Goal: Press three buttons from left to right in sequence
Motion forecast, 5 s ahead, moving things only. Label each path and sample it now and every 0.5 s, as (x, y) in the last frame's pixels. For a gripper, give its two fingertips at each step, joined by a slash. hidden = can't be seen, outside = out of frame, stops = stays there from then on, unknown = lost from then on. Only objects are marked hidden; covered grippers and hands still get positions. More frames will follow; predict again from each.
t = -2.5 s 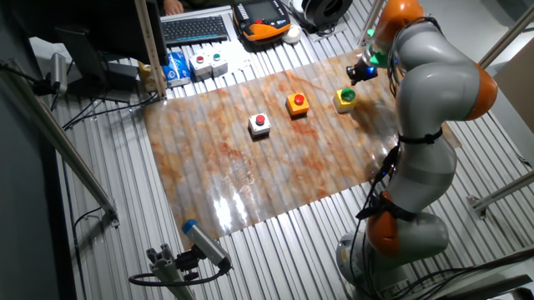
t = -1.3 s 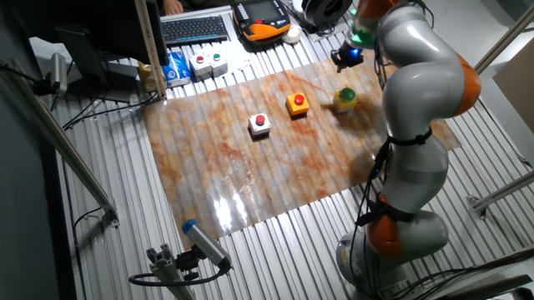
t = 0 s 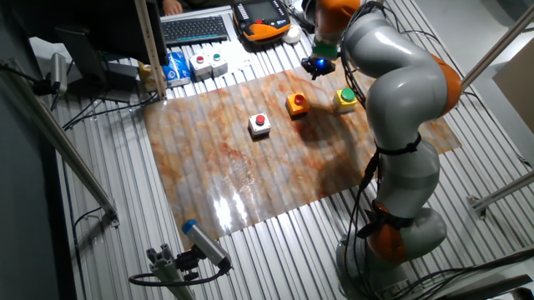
gripper: (312, 78)/(312, 78) (307, 83)/(307, 83) (305, 86)/(305, 86) (304, 87)/(304, 87) (301, 89)/(301, 89) stops

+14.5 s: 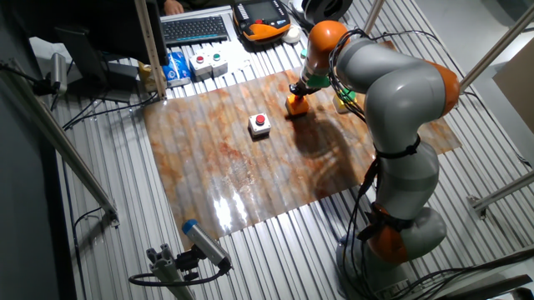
gripper: (298, 97)/(298, 97) (298, 97)/(298, 97) (298, 98)/(298, 98) (297, 98)/(297, 98) (298, 92)/(298, 92) (295, 87)/(295, 87) (286, 88)/(286, 88) (276, 94)/(276, 94) (266, 98)/(266, 98) stops

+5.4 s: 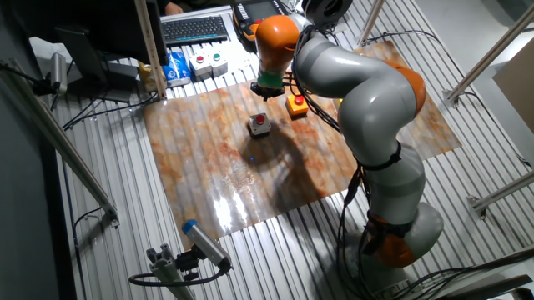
gripper: (265, 99)/(265, 99) (264, 99)/(264, 99) (264, 99)/(264, 99) (264, 99)/(264, 99) (264, 102)/(264, 102) (265, 105)/(265, 105) (266, 110)/(266, 110) (264, 113)/(264, 113) (262, 116)/(262, 116) stops

